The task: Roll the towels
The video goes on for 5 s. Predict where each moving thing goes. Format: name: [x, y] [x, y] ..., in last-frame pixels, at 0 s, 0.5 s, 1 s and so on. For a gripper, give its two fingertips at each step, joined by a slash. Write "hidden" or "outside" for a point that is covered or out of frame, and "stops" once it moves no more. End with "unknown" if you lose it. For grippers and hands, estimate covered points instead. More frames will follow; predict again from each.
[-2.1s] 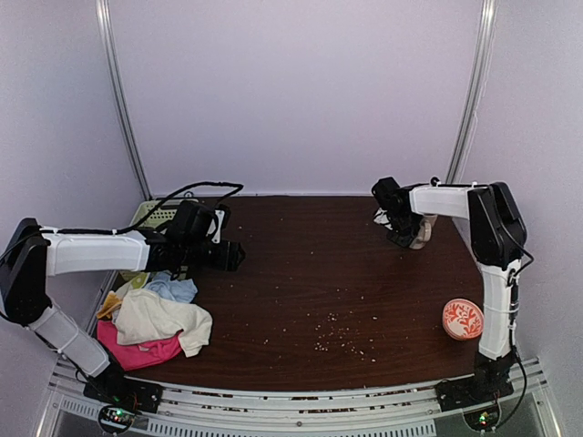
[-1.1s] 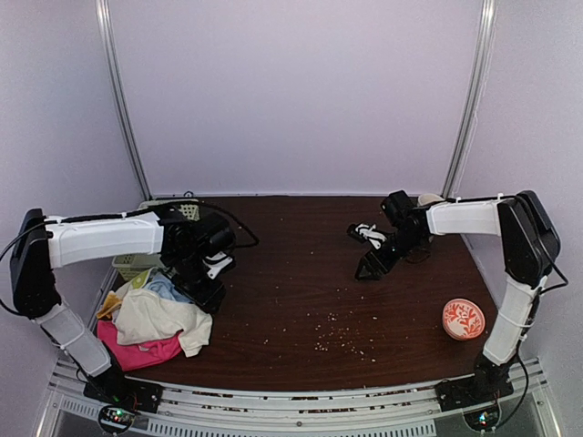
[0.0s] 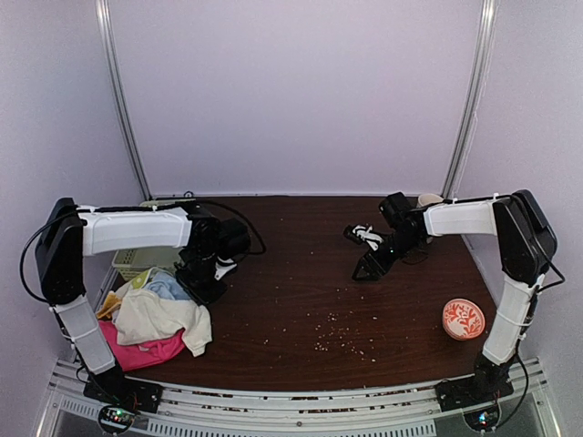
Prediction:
white towel: [162, 320] [161, 315] [160, 311] [161, 309] [169, 299] [247, 211] [321, 279] [318, 284] stops
light blue towel: [166, 292] [164, 292] [163, 292] [162, 292] [166, 292] [202, 290] [208, 290] [208, 290] [198, 304] [191, 311] [191, 311]
yellow patterned towel: [124, 296] [125, 295] [126, 295] [127, 295] [130, 295] [161, 295] [164, 295] [164, 295] [155, 305] [148, 311] [148, 311]
robot's left gripper: [201, 302]/[201, 302] [166, 146]/[166, 146] [202, 277]/[221, 294] [189, 282]/[204, 297] [200, 283]/[200, 283] [250, 155]/[250, 155] [286, 250]/[301, 265] [230, 257]/[248, 265] [202, 291]/[220, 299] [211, 272]/[230, 279] [213, 271]/[232, 278]
robot's right gripper: [354, 278]/[363, 267] [354, 277]/[363, 267] [353, 277]/[362, 266] [353, 279]/[362, 269] [353, 281]/[362, 271] [368, 263]/[376, 255] [387, 239]/[397, 230] [356, 275]/[363, 262] [328, 292]/[333, 274] stops

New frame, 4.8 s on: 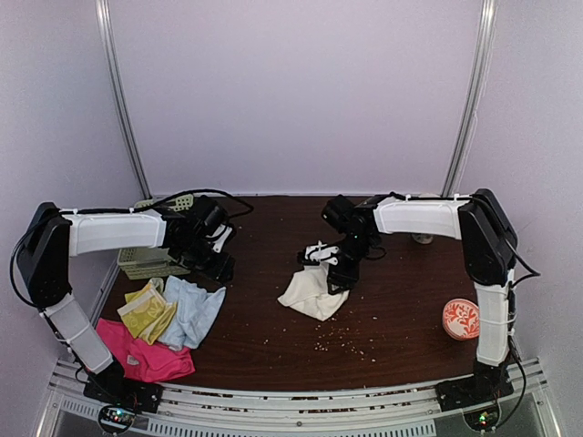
white towel: [316, 288] [316, 287] [316, 287] [315, 284] [315, 277] [319, 264] [333, 236] [357, 222] [358, 221] [329, 190] [343, 295]
robot's left gripper: [212, 270]/[231, 277] [214, 270]/[233, 277] [216, 269]/[235, 276] [216, 269]/[235, 276] [217, 269]/[236, 276] [230, 271]/[247, 278] [284, 261]/[298, 272] [329, 253]/[337, 260] [334, 252]/[334, 252] [303, 174]/[303, 174] [273, 286]/[282, 307]
robot's right gripper: [330, 293]/[332, 275] [329, 286]/[332, 273] [330, 292]/[332, 273] [329, 287]/[330, 275] [327, 266]/[327, 265] [314, 219]/[315, 219] [339, 166]/[339, 166] [369, 154]/[369, 153] [386, 153]/[386, 153] [409, 171]/[410, 171] [410, 270]/[411, 265]

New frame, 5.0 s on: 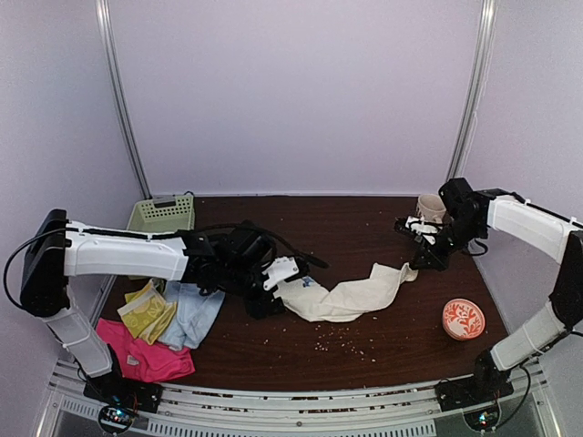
white towel: [343, 295] [348, 294] [348, 294] [348, 294] [343, 291] [338, 289] [339, 289] [343, 289] [338, 269] [331, 244] [323, 231]
robot's left gripper: [276, 289]/[284, 309] [247, 261]/[259, 270] [252, 264]/[266, 272] [244, 259]/[258, 269] [246, 281]/[254, 291] [262, 297]/[266, 311] [275, 297]/[277, 309] [283, 300]/[283, 311] [268, 295]/[268, 295] [255, 228]/[255, 228] [236, 225]/[236, 225]
robot's right gripper: [410, 267]/[411, 264] [422, 294]/[422, 279] [428, 308]/[427, 292] [422, 310]/[422, 300] [408, 254]/[408, 253] [401, 257]/[402, 256] [399, 258]/[400, 257] [399, 259]/[399, 259] [401, 243]/[401, 242] [409, 191]/[410, 190] [431, 210]/[431, 210]

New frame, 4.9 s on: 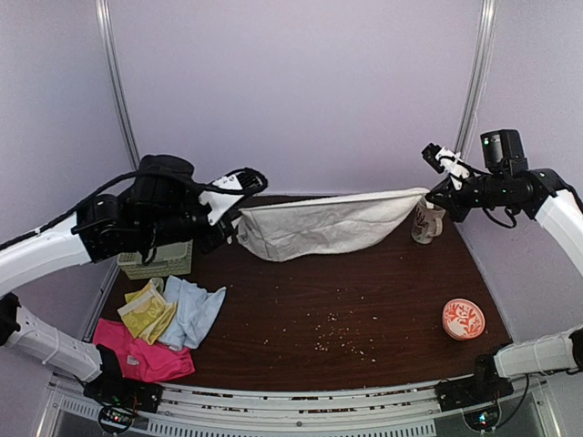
white towel: [324, 224] [320, 260] [316, 285] [315, 290] [315, 290] [320, 291] [329, 293] stops
robot's left gripper: [239, 213]/[239, 213] [238, 249]/[238, 249] [240, 212]/[253, 224] [231, 261]/[233, 263] [232, 306]/[232, 306] [230, 318]/[230, 318] [234, 311]/[240, 316] [241, 244]/[256, 250] [229, 238]/[251, 241] [243, 248]/[254, 250] [228, 210]/[246, 214]
robot's right gripper: [428, 196]/[428, 196] [430, 240]/[431, 239] [388, 203]/[397, 197] [401, 255]/[407, 248] [405, 296]/[407, 292] [411, 315]/[412, 312] [425, 317]/[427, 312] [398, 258]/[404, 250] [399, 257]/[405, 252] [402, 261]/[408, 257] [396, 230]/[404, 225]

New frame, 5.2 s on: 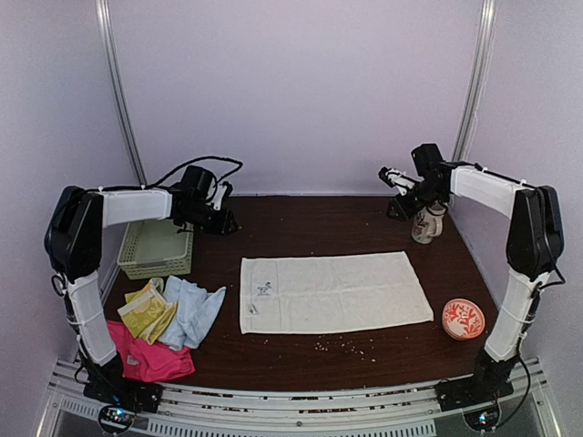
white towel: [331, 294] [331, 294] [331, 294] [326, 293] [322, 291] [321, 291] [320, 291] [320, 290] [322, 284] [327, 271] [328, 276]
robot's left gripper: [227, 229]/[238, 230] [233, 243]/[246, 246] [241, 257]/[252, 260] [245, 259]/[250, 261] [237, 259]/[237, 259] [236, 258]/[236, 258] [236, 258]/[236, 258] [236, 258]/[236, 258] [237, 257]/[237, 257] [240, 234]/[240, 234] [240, 250]/[240, 250]
robot's right gripper: [388, 215]/[396, 210] [385, 232]/[392, 226] [384, 234]/[391, 229] [383, 235]/[390, 229] [389, 241]/[397, 235] [390, 253]/[398, 247] [386, 248]/[394, 243] [387, 250]/[393, 246] [391, 248]/[392, 247] [399, 222]/[400, 222] [403, 234]/[404, 234]

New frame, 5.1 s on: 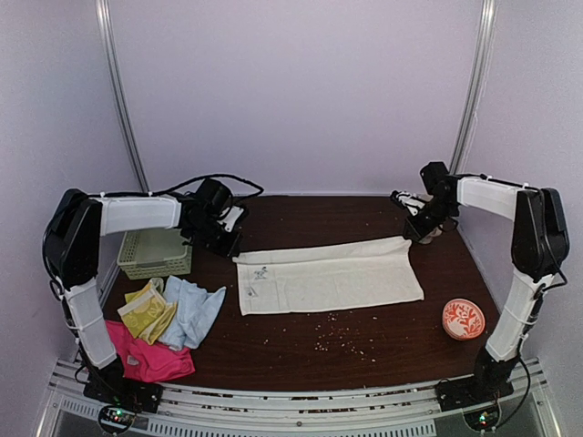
white towel: [329, 278] [330, 285] [330, 288] [332, 290] [333, 291] [333, 290] [333, 283] [332, 282] [332, 277] stops
robot's left gripper: [238, 253]/[238, 253] [239, 263]/[239, 263] [238, 280]/[238, 280] [243, 285]/[243, 285] [243, 296]/[243, 296] [241, 301]/[241, 301] [243, 257]/[243, 257] [240, 255]/[240, 255] [244, 249]/[244, 249] [244, 238]/[244, 238] [245, 237]/[245, 237]
robot's right gripper: [405, 236]/[406, 235] [409, 246]/[409, 245] [413, 262]/[413, 262] [415, 269]/[415, 269] [417, 277]/[417, 276] [418, 290]/[419, 289] [416, 247]/[416, 246] [415, 243]/[415, 242] [413, 253]/[413, 253] [410, 229]/[410, 229] [409, 231]/[409, 230]

